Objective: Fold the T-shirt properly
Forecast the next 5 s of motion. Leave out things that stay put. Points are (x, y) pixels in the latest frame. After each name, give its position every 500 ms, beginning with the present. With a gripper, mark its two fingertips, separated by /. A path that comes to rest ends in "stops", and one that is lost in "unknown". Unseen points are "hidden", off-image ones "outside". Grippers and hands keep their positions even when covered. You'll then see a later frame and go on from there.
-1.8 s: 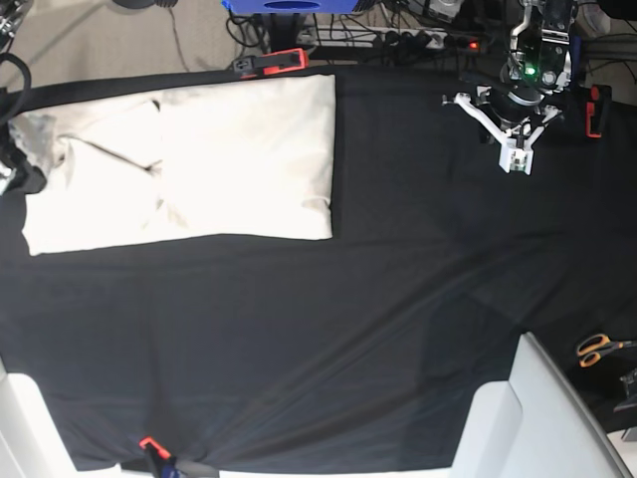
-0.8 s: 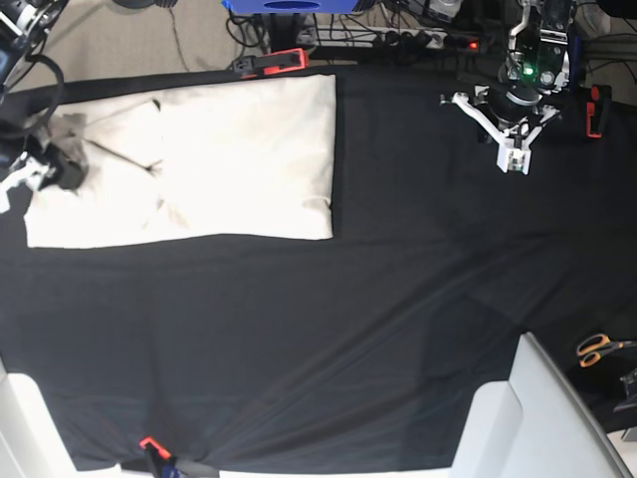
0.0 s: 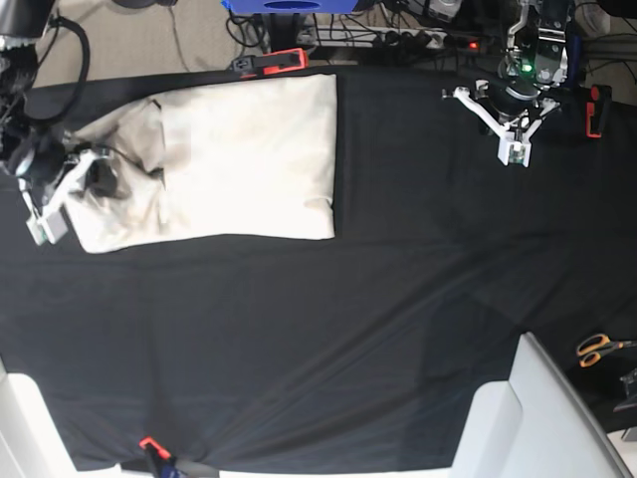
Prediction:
white T-shirt: (210, 161) (230, 162) (243, 161) (248, 161) (251, 160) (254, 157) stops
robot's right gripper: (111, 196)/(106, 197) (168, 187)/(162, 188) (234, 175)/(228, 177) (242, 178)/(235, 178) (252, 167)/(245, 167) (300, 159)/(266, 160) (345, 168)/(311, 183) (219, 177)/(218, 177) (241, 194)/(240, 194) (309, 208)/(308, 209) (314, 216)/(313, 216)

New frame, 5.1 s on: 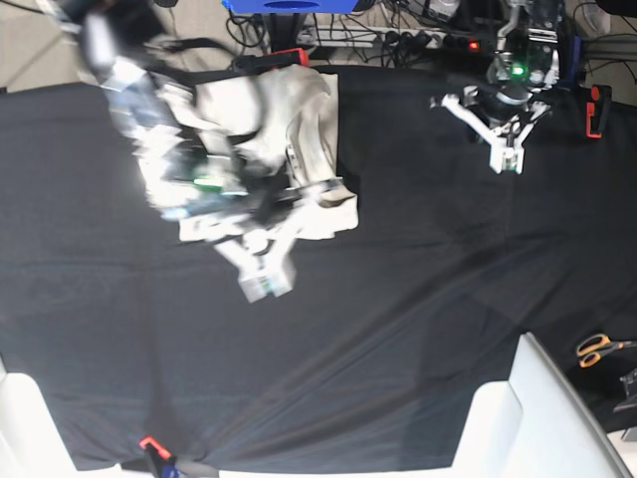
white T-shirt: (259, 157) (259, 157) (259, 157) (258, 157) (282, 165) (313, 177) (314, 191) (281, 196) (269, 196) (268, 197) (258, 195)
robot's left gripper: (470, 142)/(470, 141) (407, 169)/(368, 158) (339, 149)/(305, 133) (300, 149)/(266, 133) (299, 166)/(294, 165) (360, 188)/(355, 184) (347, 212)/(344, 205) (300, 232)/(301, 224) (284, 225)/(286, 217) (283, 231)/(286, 224) (255, 229)/(258, 222)
robot's right gripper: (292, 236)/(291, 236) (191, 225)/(190, 225) (183, 213)/(182, 213) (182, 205)/(181, 205) (135, 213)/(134, 212) (137, 205)/(137, 205) (140, 206)/(139, 206) (139, 206)/(138, 206) (139, 206)/(138, 206) (122, 210)/(121, 210) (122, 202)/(122, 202)

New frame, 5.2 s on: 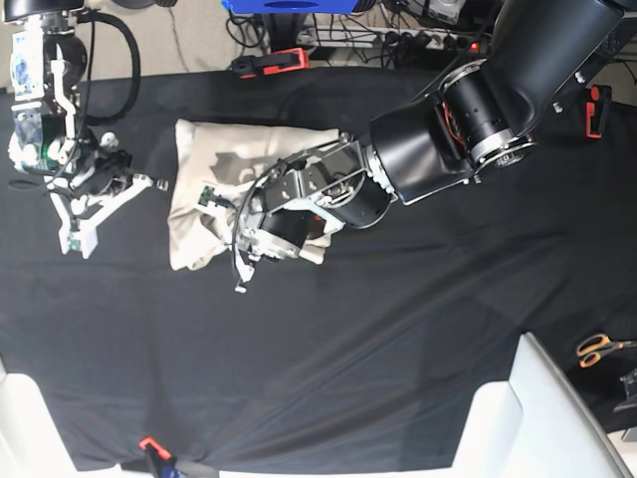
white T-shirt: (254, 194) (255, 195) (259, 198) (262, 204) (265, 210) stops
robot's left gripper: (261, 228)/(264, 221) (263, 231)/(266, 224) (273, 231)/(277, 223) (275, 284)/(298, 234) (261, 364)/(275, 314) (363, 291)/(363, 290) (350, 297)/(345, 275) (349, 281)/(346, 259) (341, 267)/(337, 247) (339, 258)/(339, 257) (328, 291)/(328, 289)

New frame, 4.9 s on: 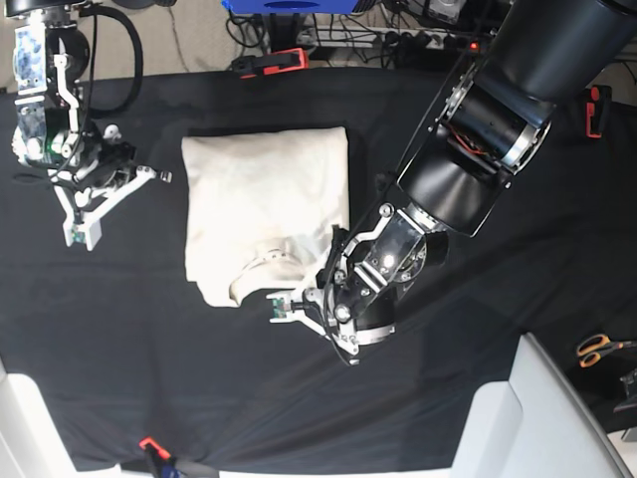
robot's left gripper: (332, 292)/(332, 290) (326, 279)/(326, 277) (325, 296)/(325, 294) (328, 316)/(324, 286) (307, 347)/(302, 321) (314, 234)/(314, 234) (344, 208)/(344, 208) (345, 215)/(345, 215) (349, 244)/(349, 244) (318, 174)/(318, 174) (305, 158)/(305, 158)
robot's right gripper: (126, 194)/(125, 194) (126, 196)/(125, 196) (126, 197)/(125, 197) (126, 199)/(125, 199) (127, 207)/(127, 207) (174, 238)/(173, 238) (237, 270)/(236, 270) (219, 259)/(218, 259) (205, 277)/(205, 278) (206, 208)/(206, 209) (243, 173)/(242, 173)

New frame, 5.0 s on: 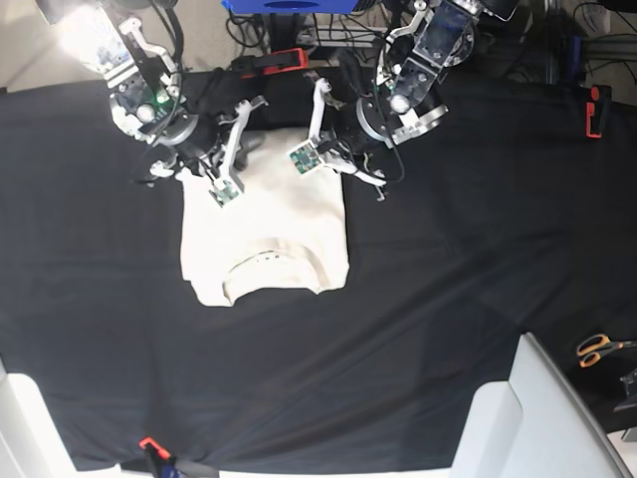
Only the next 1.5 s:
robot's left gripper: (305, 158)/(305, 158) (336, 192)/(336, 192) (399, 60)/(399, 59) outside
robot's right gripper: (243, 173)/(242, 173) (245, 155)/(244, 155) (181, 72)/(181, 73) outside

